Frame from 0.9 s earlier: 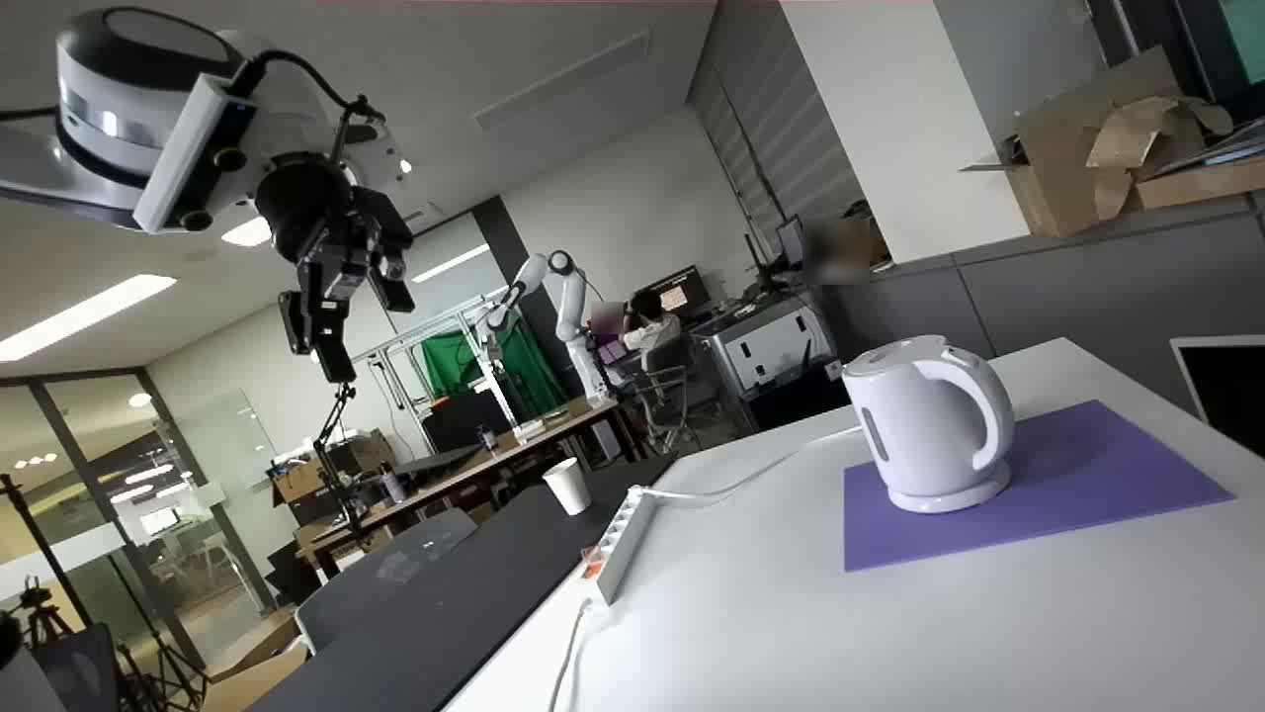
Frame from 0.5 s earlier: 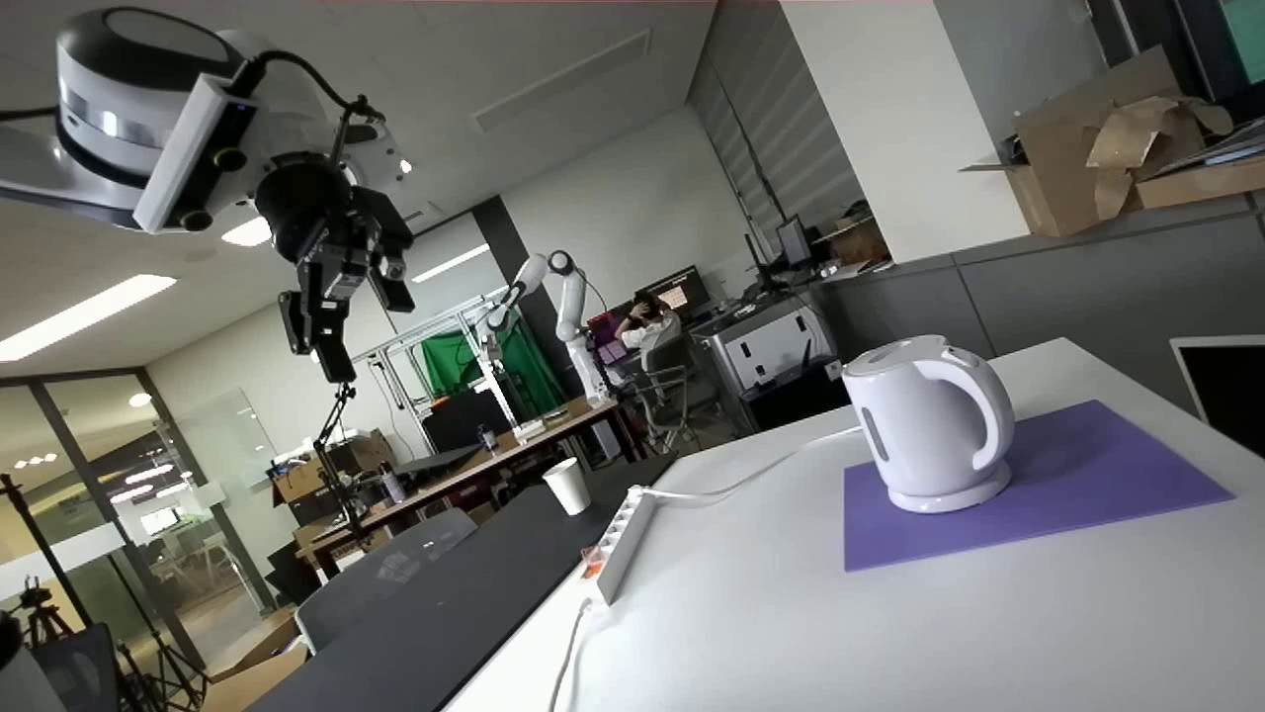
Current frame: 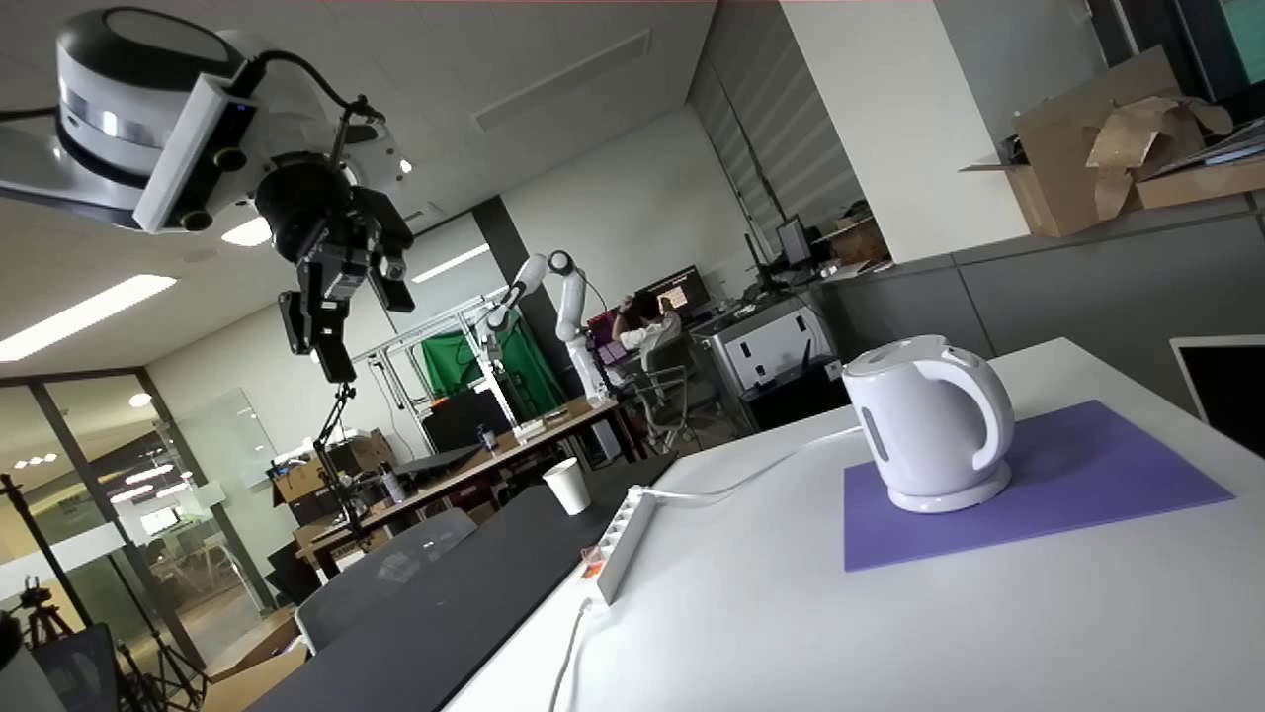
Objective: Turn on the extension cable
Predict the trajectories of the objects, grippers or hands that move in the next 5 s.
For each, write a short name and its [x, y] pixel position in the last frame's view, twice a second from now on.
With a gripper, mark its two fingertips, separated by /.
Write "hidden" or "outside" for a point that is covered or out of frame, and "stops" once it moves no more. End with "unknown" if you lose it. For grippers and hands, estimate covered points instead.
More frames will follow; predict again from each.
gripper: [403, 308]/[348, 374] [448, 310]/[393, 371] [543, 366]/[490, 412] [543, 414]/[493, 453] [544, 412]/[495, 451] [544, 412]/[495, 451] [567, 408]/[523, 440] [588, 459]/[568, 471] [580, 482]/[580, 482] stops

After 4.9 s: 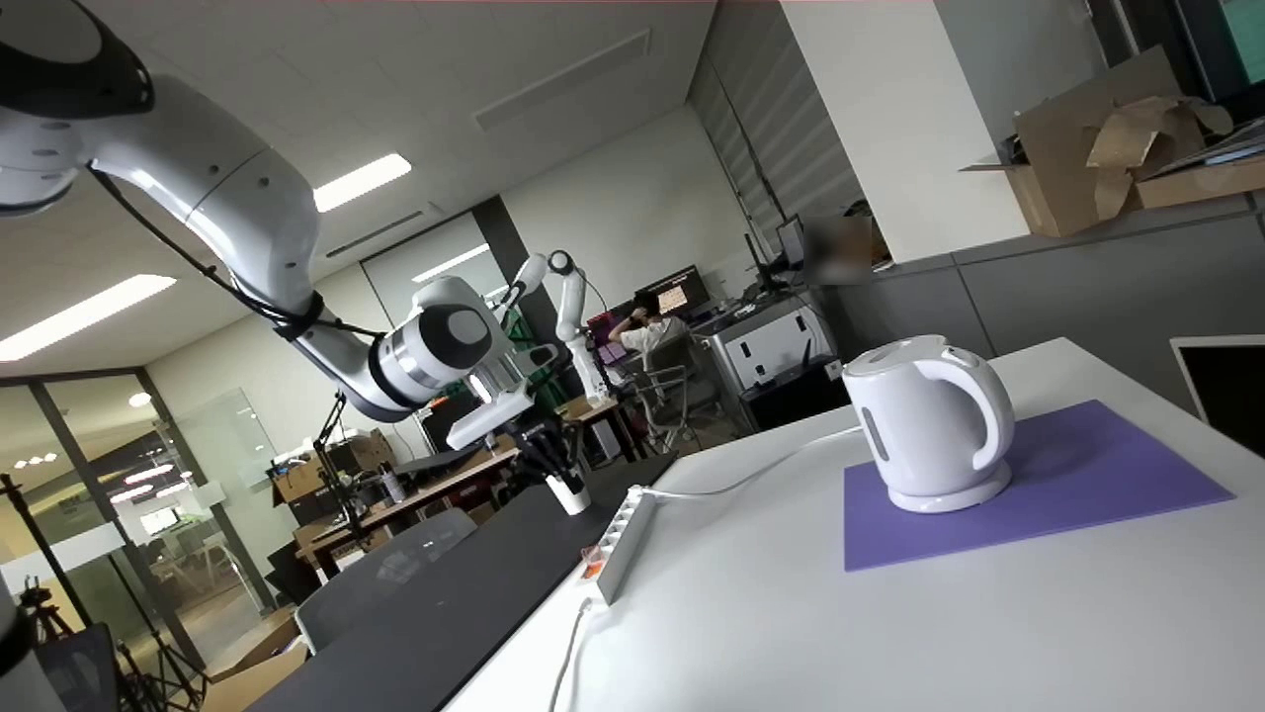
gripper: [580, 487]/[579, 487] [574, 530]/[574, 530] [578, 562]/[578, 563] [592, 565]/[591, 565] [594, 565]/[594, 565] [595, 567]/[594, 568] [594, 568]/[594, 569] [598, 567]/[598, 567] [609, 568]/[608, 568] [612, 567]/[612, 567] [589, 545]/[589, 545]

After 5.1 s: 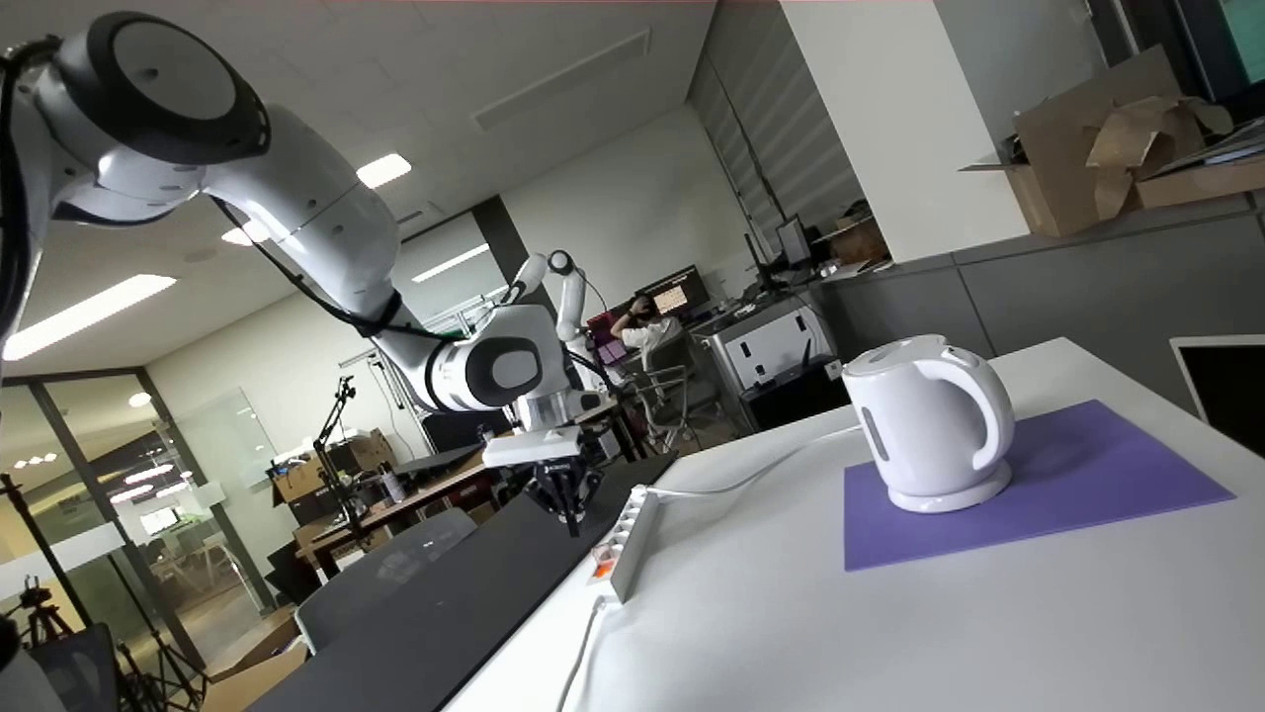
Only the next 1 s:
gripper: [580, 534]/[579, 534] [586, 516]/[558, 525] [604, 497]/[555, 519]

